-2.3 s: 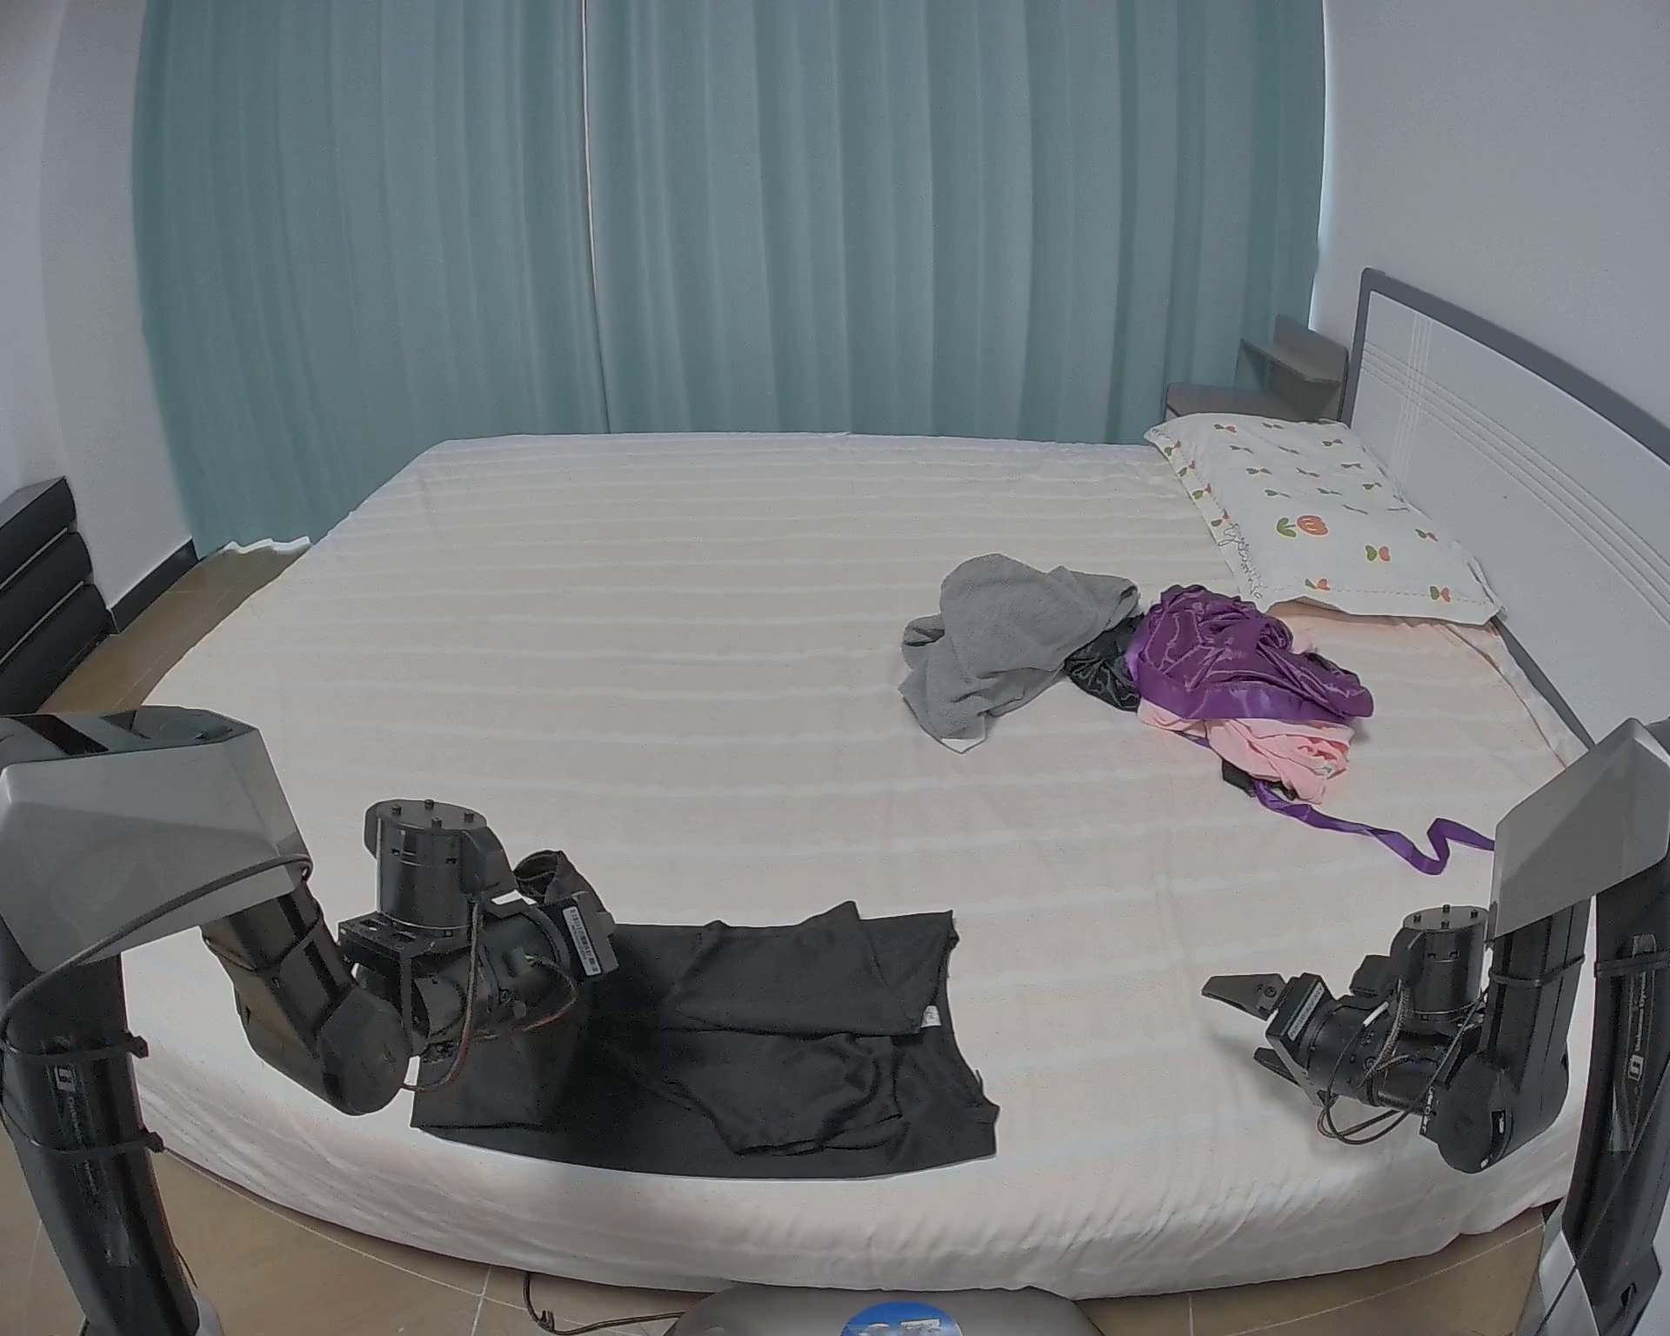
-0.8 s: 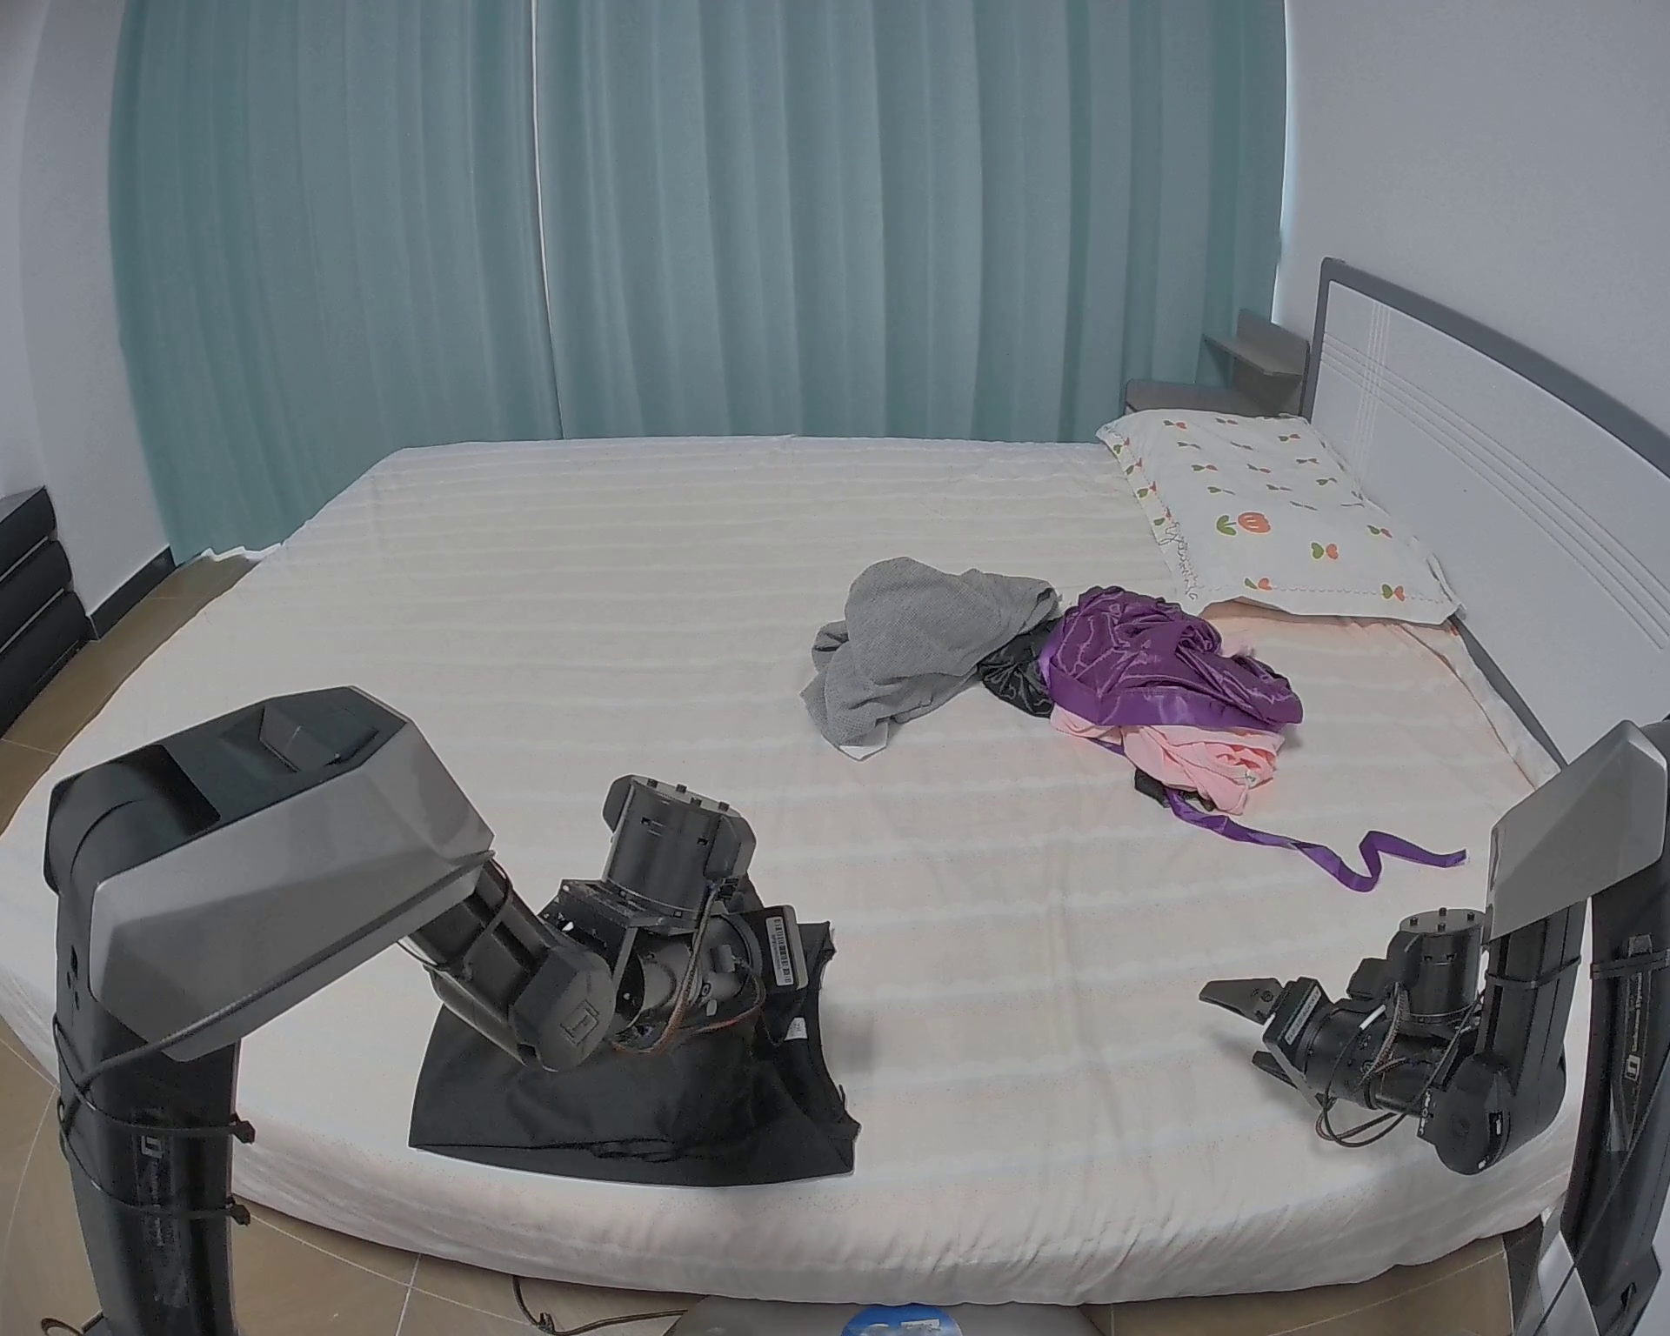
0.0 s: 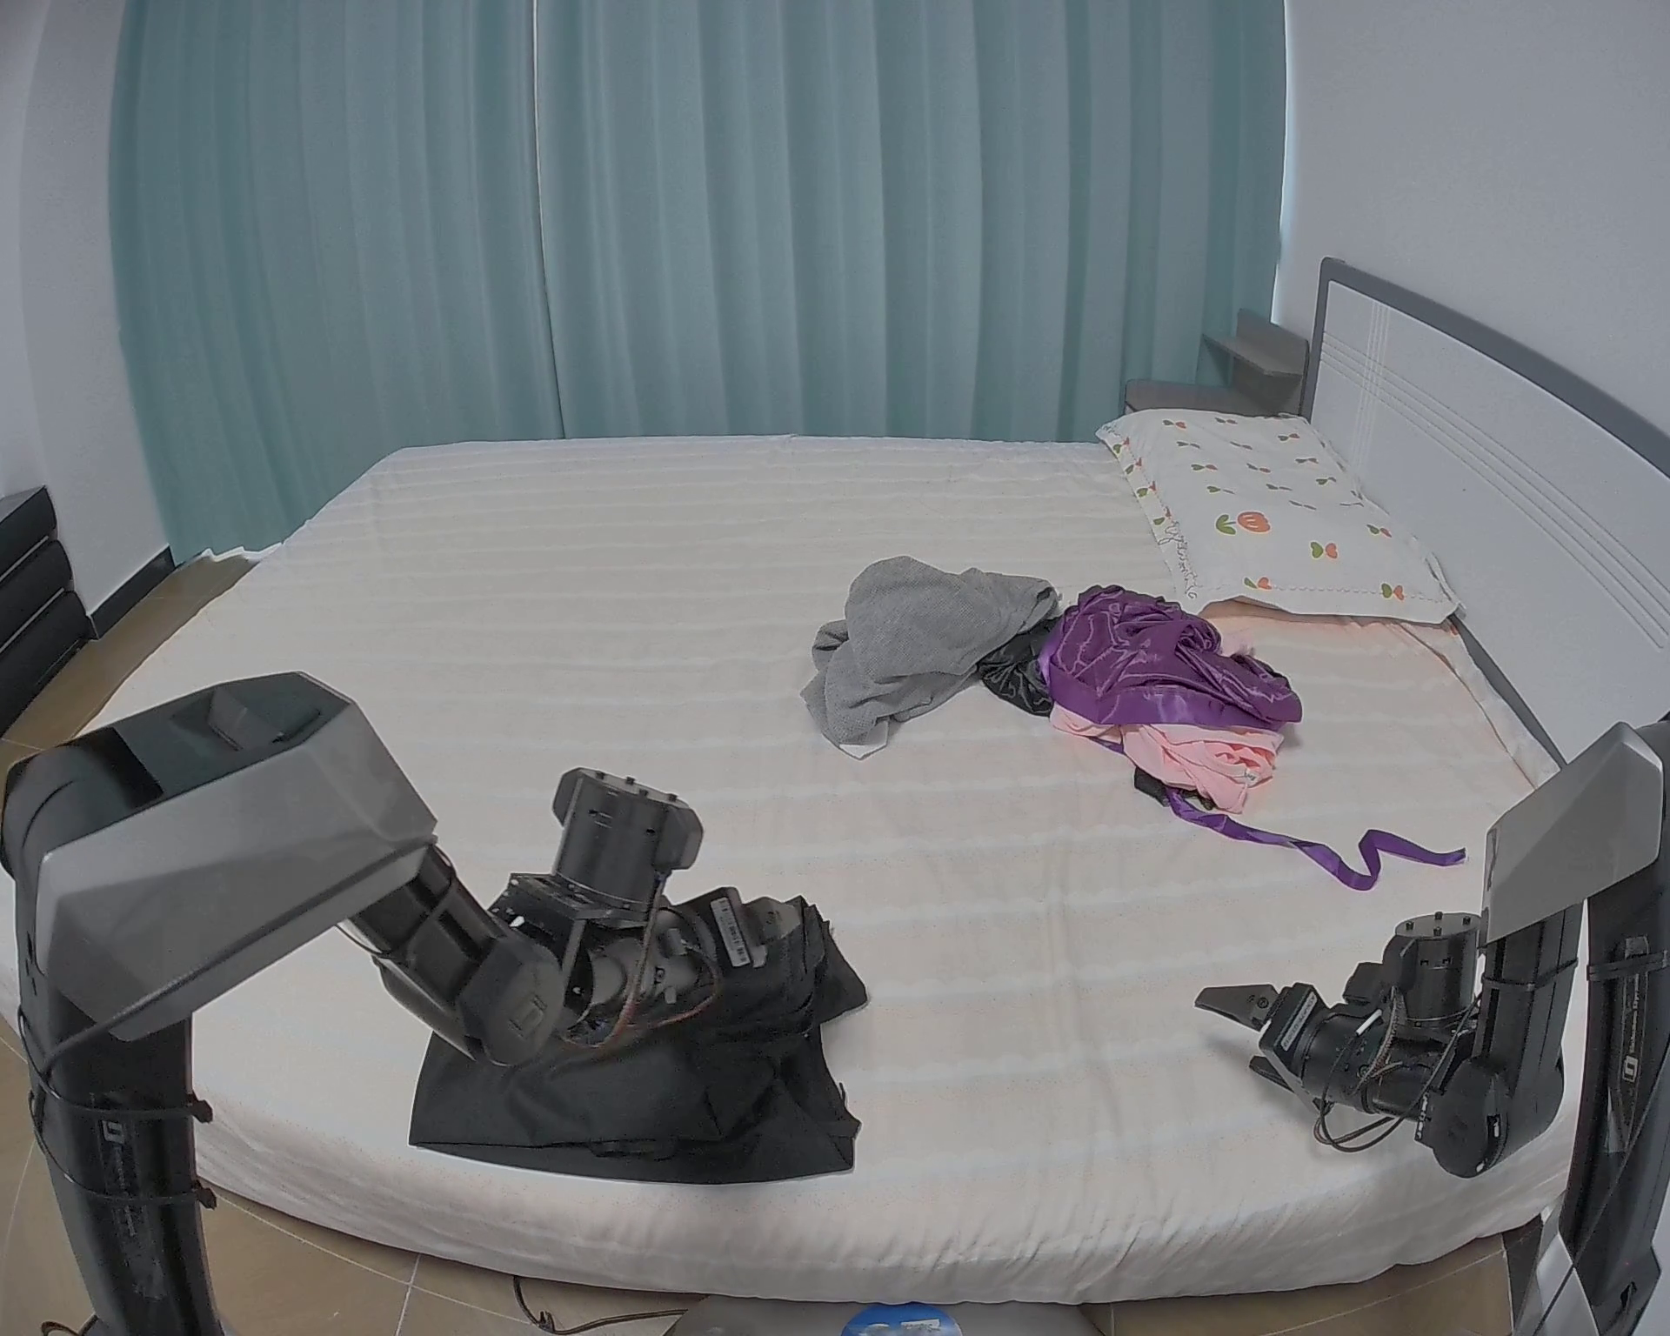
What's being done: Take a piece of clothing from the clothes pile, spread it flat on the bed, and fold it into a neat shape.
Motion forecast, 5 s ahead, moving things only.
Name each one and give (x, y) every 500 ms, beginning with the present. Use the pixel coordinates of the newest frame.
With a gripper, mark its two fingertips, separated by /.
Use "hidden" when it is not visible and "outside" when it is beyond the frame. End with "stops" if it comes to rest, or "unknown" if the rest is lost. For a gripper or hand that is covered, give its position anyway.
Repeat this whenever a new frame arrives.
black shirt: (644, 1049) (668, 1049) (733, 1049) (860, 1048) (965, 1049) (986, 1062) stops
robot's left gripper: (671, 963)/(785, 920) (562, 987)/(641, 908) (540, 1011)/(610, 928) stops
robot's right gripper: (1202, 999)/(1255, 1061) (1198, 1008)/(1254, 1066) (1183, 1021)/(1243, 1075) (1141, 1023)/(1214, 1068) (1070, 1018)/(1164, 1040) (1073, 1011)/(1179, 1019) (1062, 1040)/(1170, 1043) (1066, 1052)/(1176, 1055) (1118, 1052)/(1229, 1053) (1183, 1058)/(1292, 1048) (1130, 1027)/(1224, 1042)

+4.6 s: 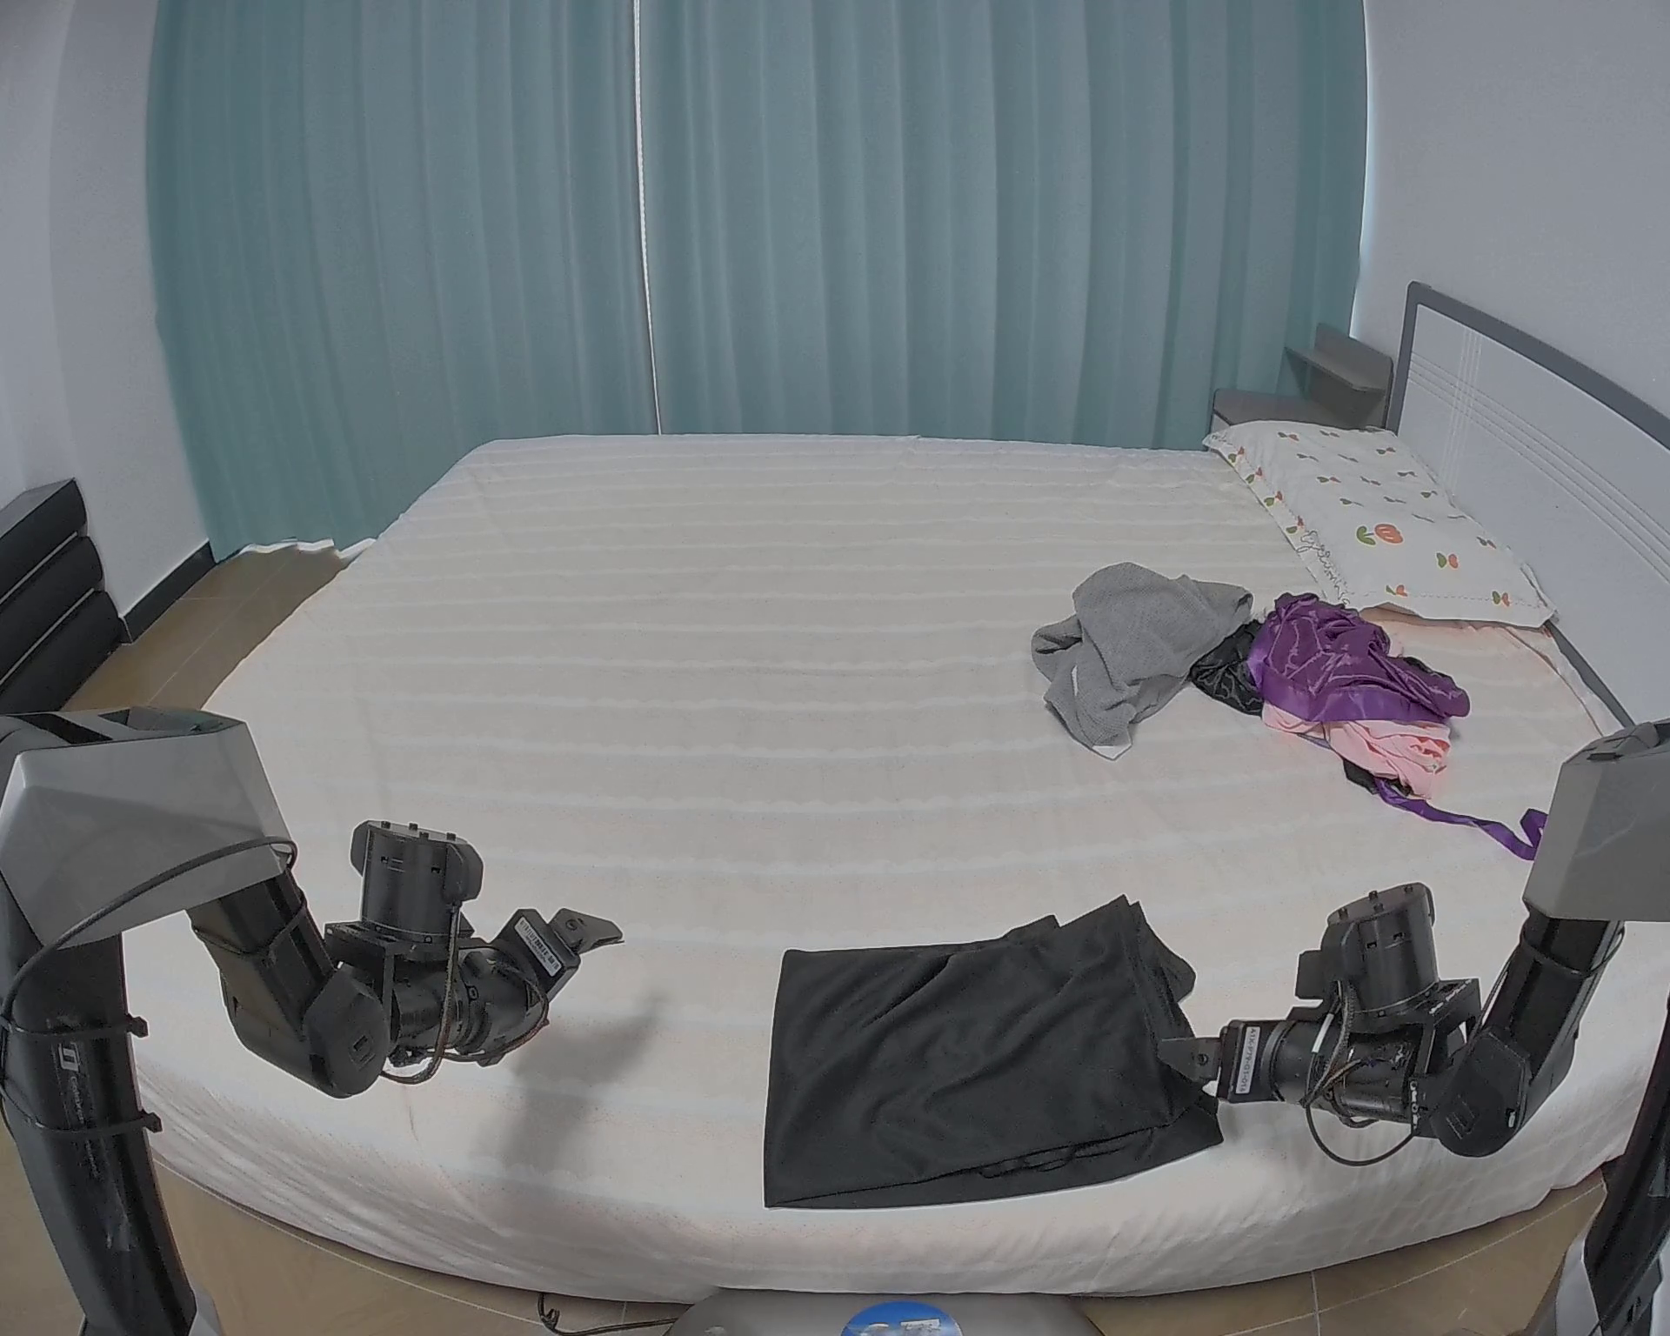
robot's left gripper: (544, 1018)/(615, 937) (545, 1018)/(616, 938) (544, 1019)/(616, 938) (544, 1017)/(616, 936) (544, 1016)/(616, 936) (545, 1018)/(616, 937) (545, 1017)/(617, 937) (544, 1020)/(617, 941) (542, 1009)/(621, 937) (643, 957)/(731, 894) (736, 950)/(830, 900)
robot's right gripper: (1169, 1048)/(1274, 1046) (1129, 1030)/(1222, 1046) (1185, 1051)/(1190, 1052) (1216, 1077)/(1221, 1077) (1229, 1093)/(1256, 1092) (1184, 977)/(1269, 1004) (1110, 901)/(1188, 934) (1141, 915)/(1150, 920) (1182, 903)/(1186, 905) (1189, 912)/(1192, 914) (1167, 918)/(1171, 921)

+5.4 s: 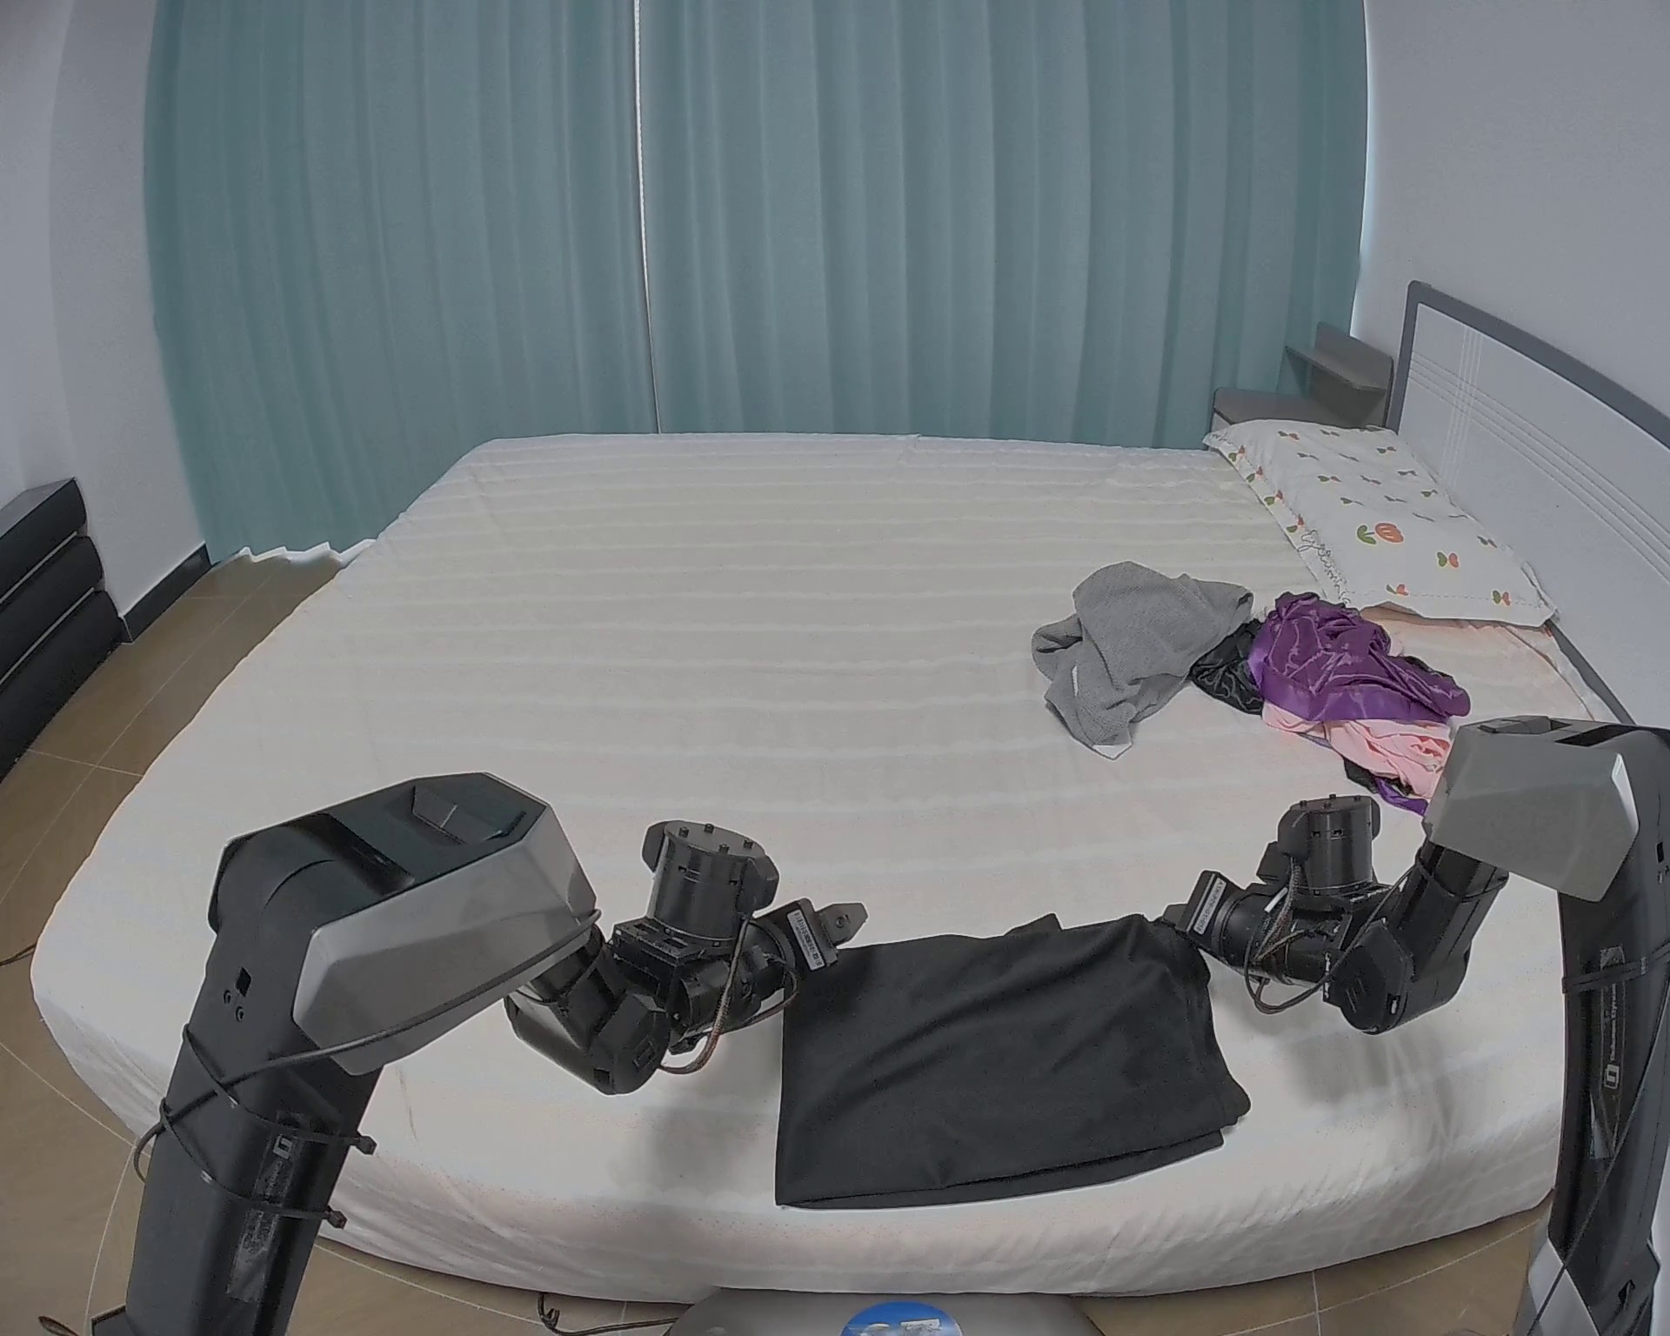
black shirt: (1005, 1062) (1005, 1059) (992, 1052) (992, 1049) (992, 1049) (992, 1049) (992, 1049) (995, 1051) (997, 1052) (988, 1050) (973, 1047)
robot's left gripper: (758, 956)/(857, 914) (814, 949)/(821, 946) (780, 925)/(786, 922) (773, 929)/(779, 926) (723, 956)/(813, 897) (660, 998)/(739, 916) (647, 984)/(722, 898) (646, 984)/(721, 899) (647, 986)/(723, 901) (640, 1009)/(717, 925) (640, 1020)/(721, 938)
robot's right gripper: (1169, 916)/(1173, 918) (1176, 911)/(1180, 913) (1178, 909)/(1182, 912) (1177, 909)/(1181, 911) (1150, 885)/(1222, 933) (1177, 1047)/(1251, 1085) (1162, 1068)/(1238, 1102) (1215, 1101)/(1219, 1103) (1212, 1103)/(1227, 1110) (1202, 1026)/(1263, 1079) (1204, 1028)/(1265, 1081)

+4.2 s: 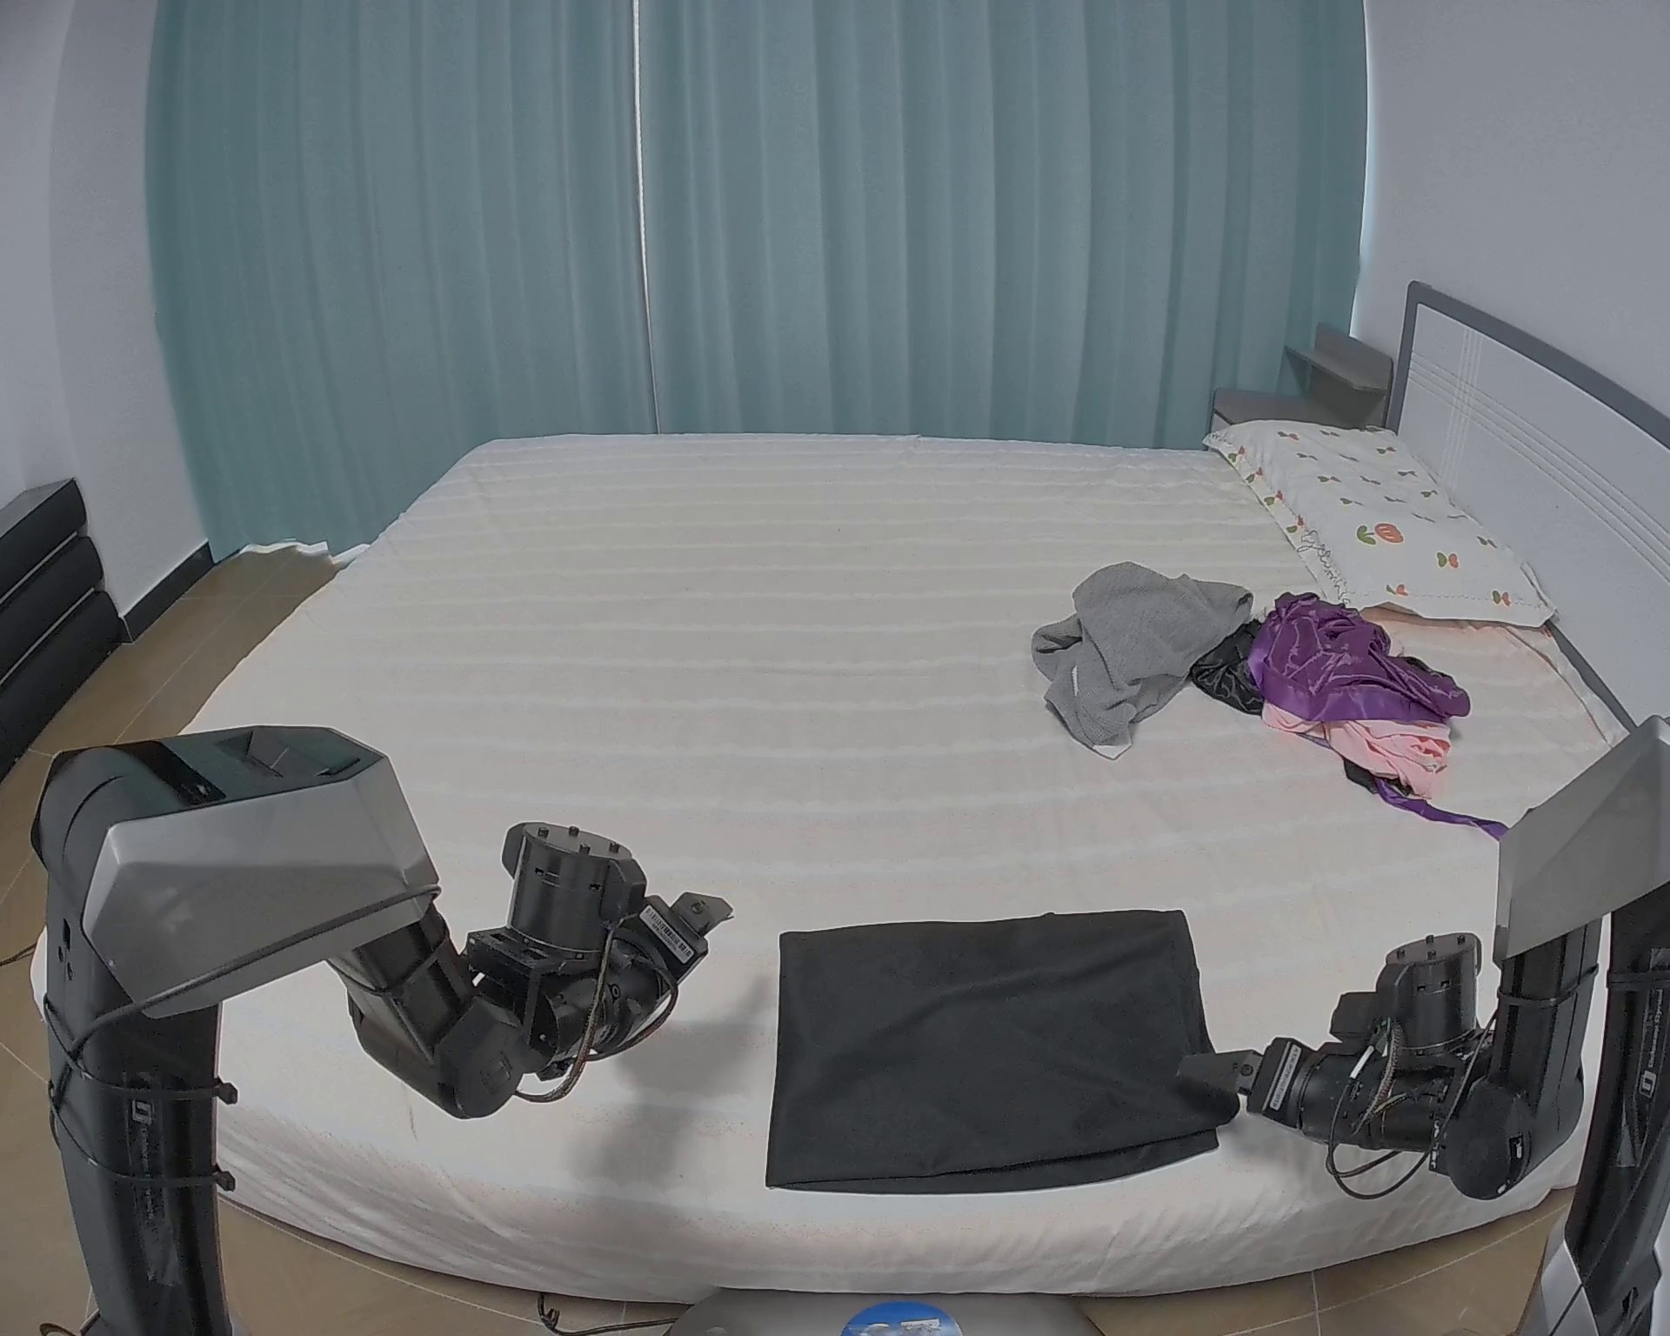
black shirt: (997, 1052) (982, 1049) (967, 1046) (951, 1038) (934, 1026) (904, 1032) (875, 1038) (851, 1044) stops
robot's left gripper: (644, 996)/(722, 913) (639, 1016)/(718, 932) (642, 1022)/(723, 940) (646, 1019)/(726, 937) (656, 999)/(735, 916) (617, 990)/(705, 918) (622, 1021)/(721, 967) (639, 1018)/(707, 983) (660, 1002)/(667, 998) stops
robot's right gripper: (1187, 1066)/(1253, 1097) (1204, 1025)/(1265, 1079) (1205, 1024)/(1265, 1078) (1204, 1024)/(1264, 1078) (1207, 1012)/(1266, 1067) (1205, 1015)/(1264, 1070) (1198, 1024)/(1258, 1078) stops

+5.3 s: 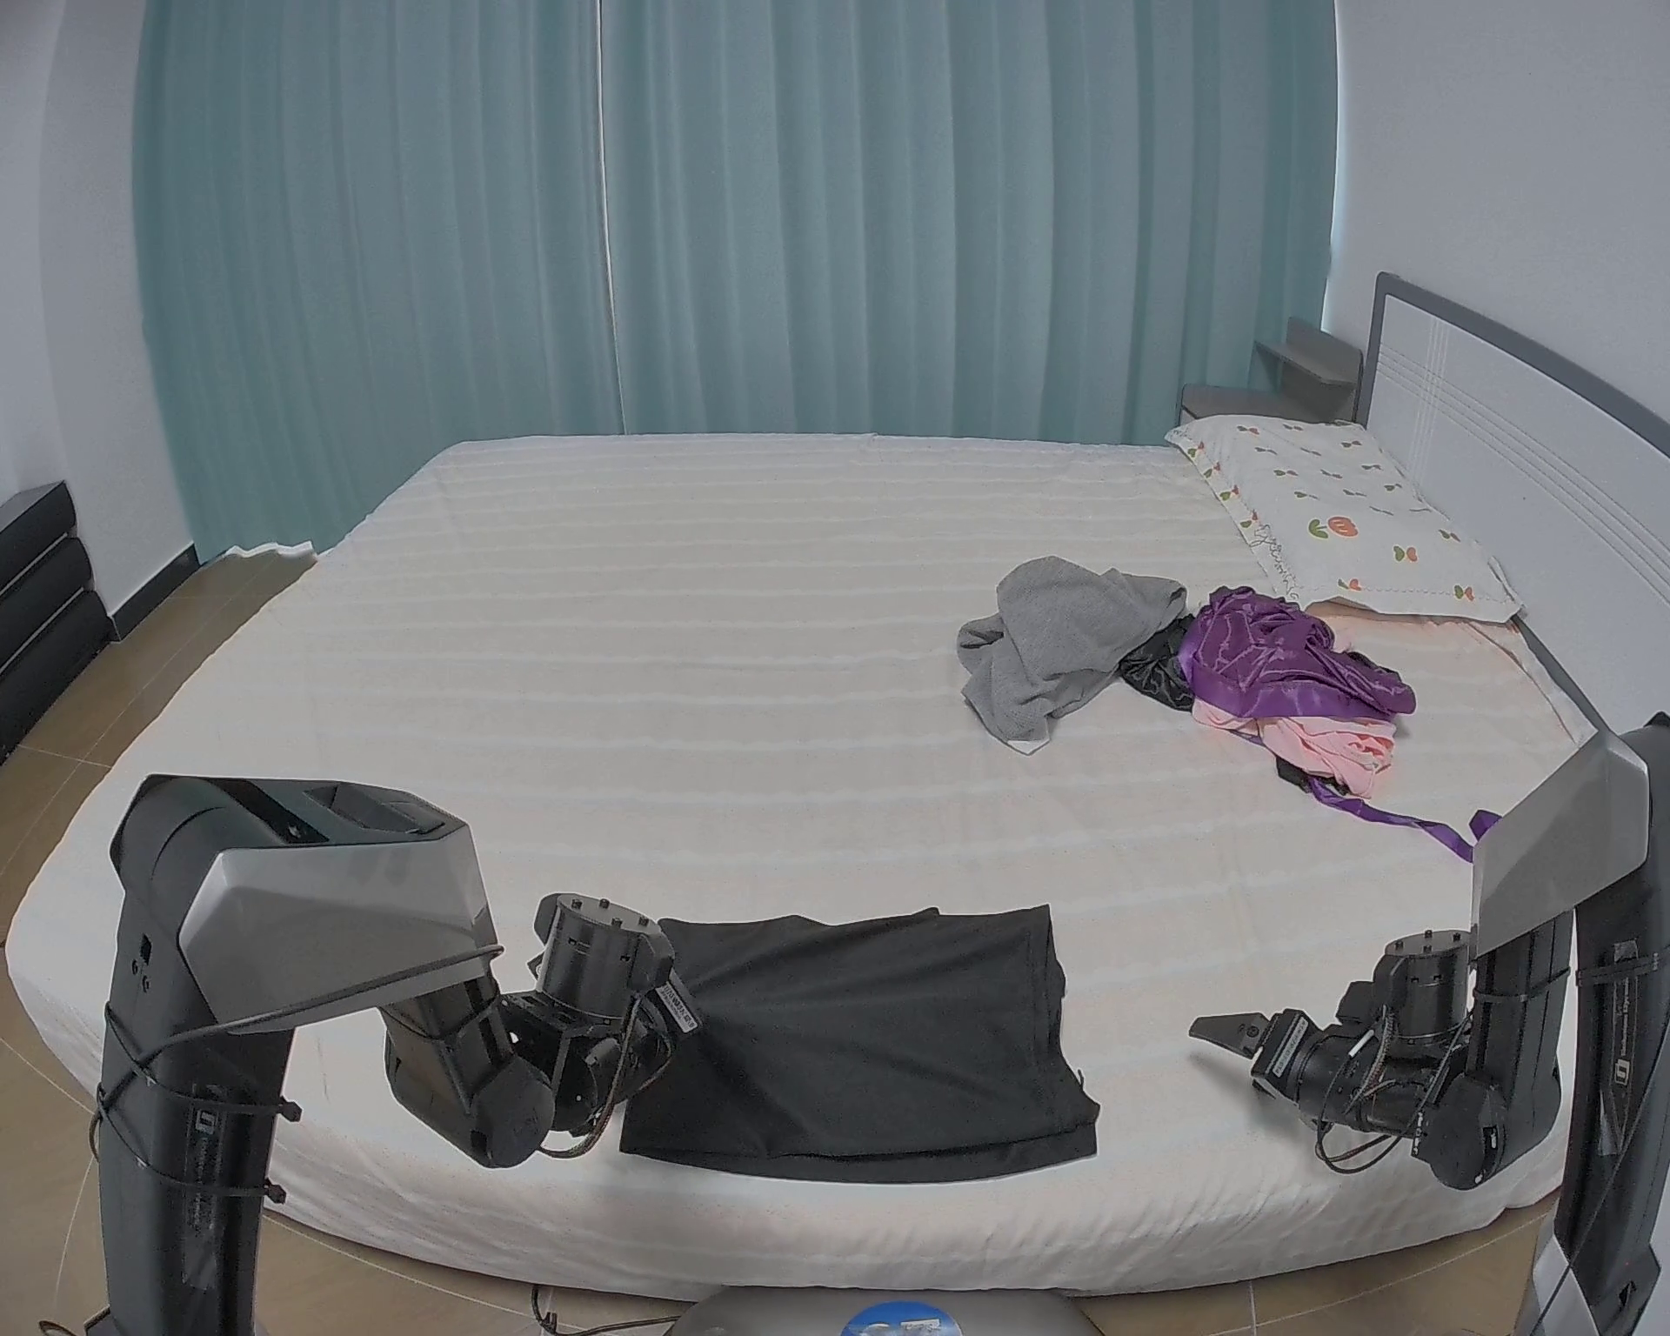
robot's left gripper: (650, 1006)/(657, 1002) (642, 1004)/(649, 999) (636, 1001)/(643, 997) (623, 996)/(630, 992) (621, 997)/(628, 993) (622, 1009)/(629, 1004) (573, 1031)/(669, 970) (577, 1023)/(663, 952) (515, 975)/(588, 889) (369, 859)/(446, 754) (184, 800)/(260, 699)
robot's right gripper: (1196, 1029)/(1256, 1082) (1195, 1028)/(1256, 1082) (1196, 1029)/(1256, 1082) (1196, 1029)/(1257, 1082) (1196, 1029)/(1257, 1082) (1196, 1029)/(1257, 1082) (1195, 1031)/(1257, 1084) (1195, 1032)/(1257, 1085) (1205, 1000)/(1264, 1055) (1320, 863)/(1380, 919) (1472, 890)/(1534, 923)

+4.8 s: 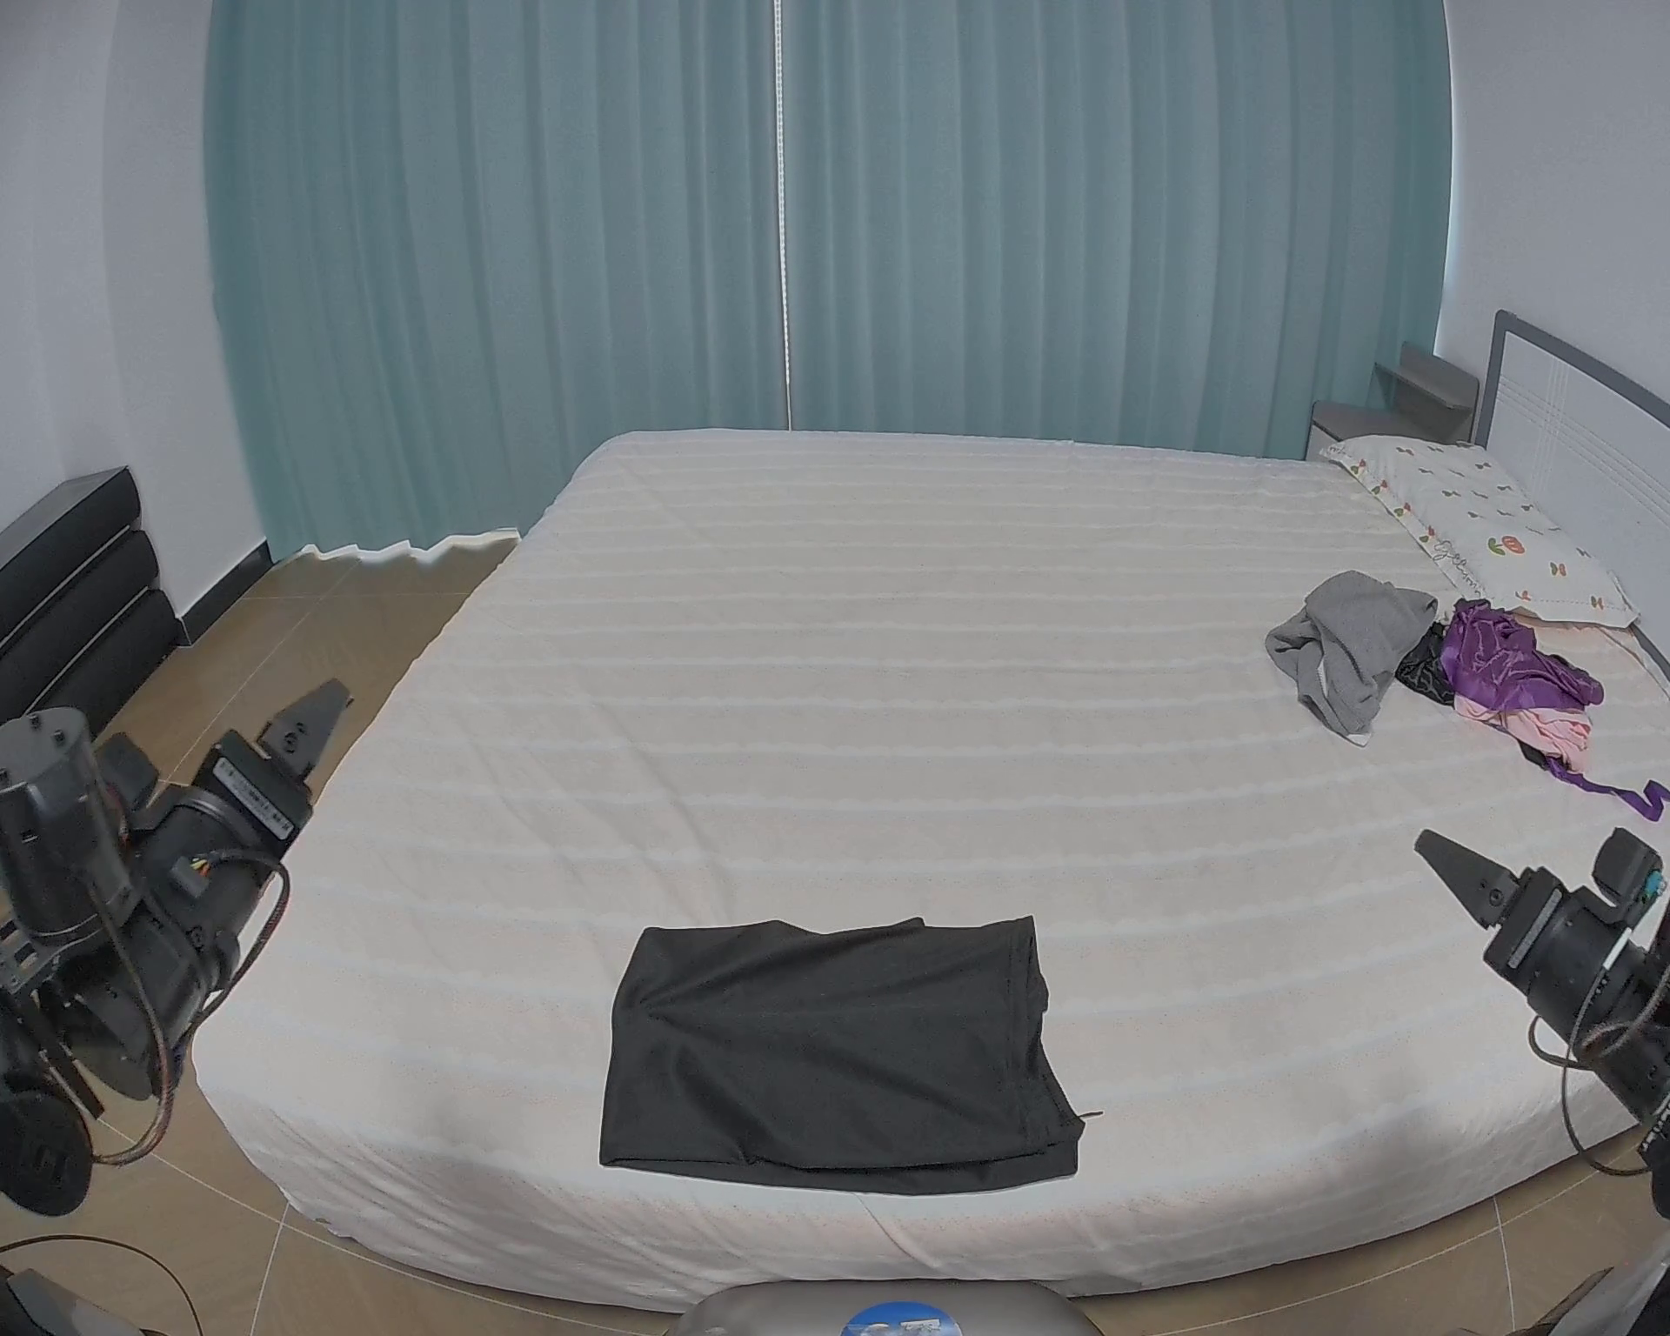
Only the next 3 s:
robot's left gripper: (258, 807)/(334, 697) (73, 833)/(145, 759) outside outside (25, 1067)/(135, 1124) (101, 1109)/(218, 1200) (70, 1110)/(179, 1160)
robot's right gripper: (1424, 843)/(1482, 895) (1533, 991)/(1602, 986) (1650, 1086)/outside outside (1626, 1071)/outside (1565, 1127)/(1655, 1064) (1566, 1125)/(1655, 1063)

